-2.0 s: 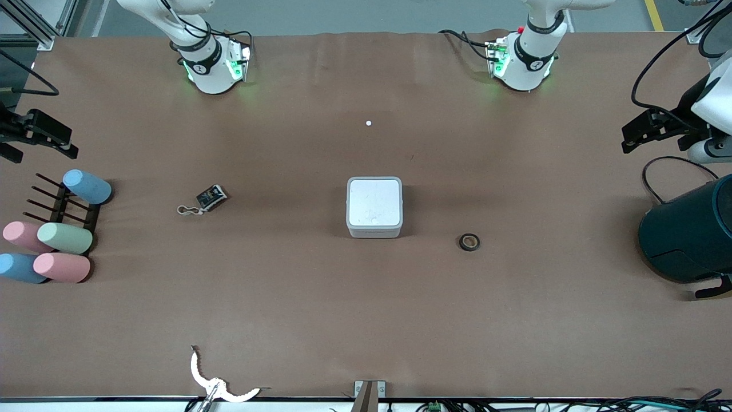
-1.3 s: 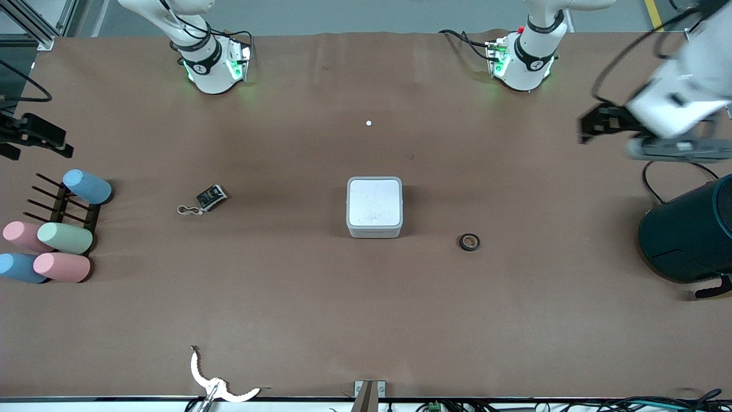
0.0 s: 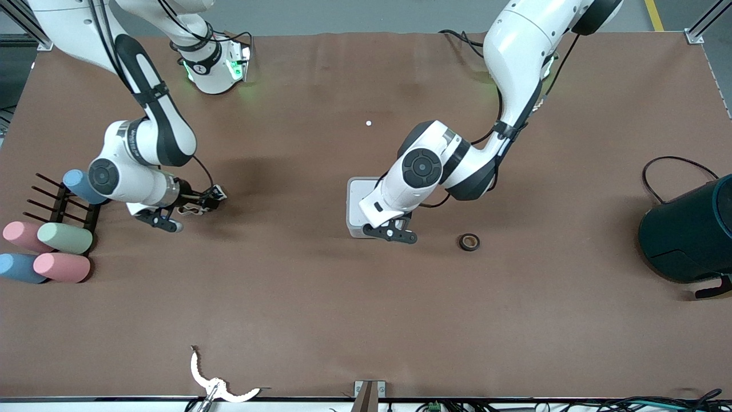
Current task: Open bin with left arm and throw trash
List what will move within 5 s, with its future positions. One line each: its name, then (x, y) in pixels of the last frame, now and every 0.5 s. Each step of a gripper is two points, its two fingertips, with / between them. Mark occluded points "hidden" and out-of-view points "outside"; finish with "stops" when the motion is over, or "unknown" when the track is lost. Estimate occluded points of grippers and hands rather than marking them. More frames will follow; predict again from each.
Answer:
small black packet: (212, 197) (212, 197) (211, 197) (210, 199) (225, 212) (300, 216) (345, 217) (354, 213) (362, 209) stops
robot's left gripper: (378, 218)/(379, 218) (446, 234)/(447, 234) (470, 248)/(488, 253) (456, 242)/(486, 249) (461, 241)/(481, 245) (475, 253)/(493, 256) (503, 262)/(522, 264) (499, 261)/(517, 263) (498, 261)/(516, 263) (496, 260)/(514, 262) (463, 248)/(481, 249)
robot's right gripper: (191, 195)/(216, 204) (193, 188)/(217, 198) (195, 191)/(216, 201) (206, 195)/(214, 199) (222, 213)/(231, 217) (311, 220)/(321, 225) (354, 213)/(364, 214) (362, 205)/(373, 206) (354, 204)/(376, 206) (335, 210)/(363, 214) (224, 232)/(251, 244)

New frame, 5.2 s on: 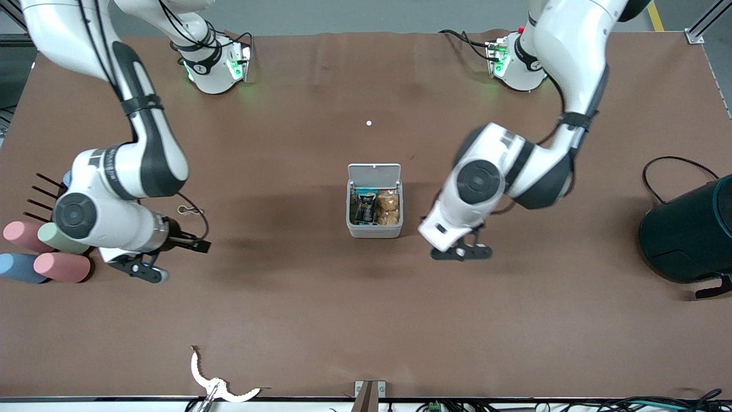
small grey looped clip: (190, 211) (190, 211) (190, 211) (190, 211) (191, 211) (200, 214) (227, 225) (255, 237) (326, 226) (353, 217) (359, 210)
robot's left gripper: (437, 232)/(456, 232) (391, 209)/(409, 207) (383, 210)/(403, 207) (404, 227)/(439, 219) (506, 216)/(549, 212) (594, 166)/(644, 163) (636, 151)/(689, 151) (628, 145)/(681, 146) (634, 147)/(686, 148) (644, 149)/(695, 147) (645, 149)/(696, 147)
robot's right gripper: (181, 236)/(208, 246) (170, 228)/(196, 231) (163, 219)/(190, 213) (166, 223)/(193, 210) (176, 215)/(199, 203) (185, 210)/(195, 204) (207, 220)/(209, 219) (255, 225)/(258, 225) (339, 215)/(340, 215) (356, 203)/(358, 204) (363, 194)/(365, 195)

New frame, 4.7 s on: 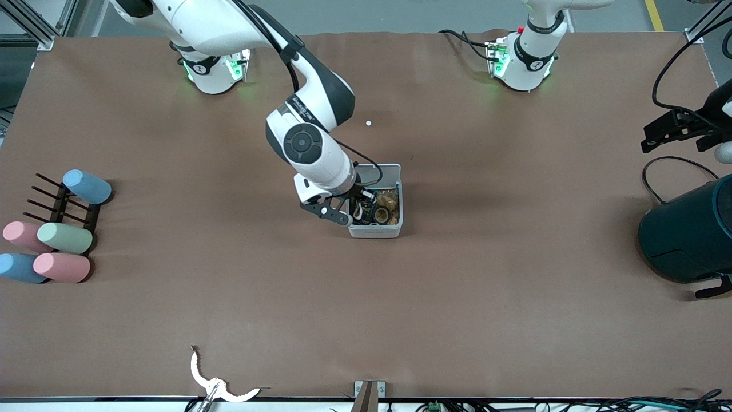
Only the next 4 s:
robot's right gripper: (361, 197)/(363, 198) (360, 195)/(365, 197) (350, 192)/(373, 201) (302, 204)/(329, 218) (142, 175)/(176, 184) (49, 139)/(93, 139) (42, 133)/(89, 132) stops

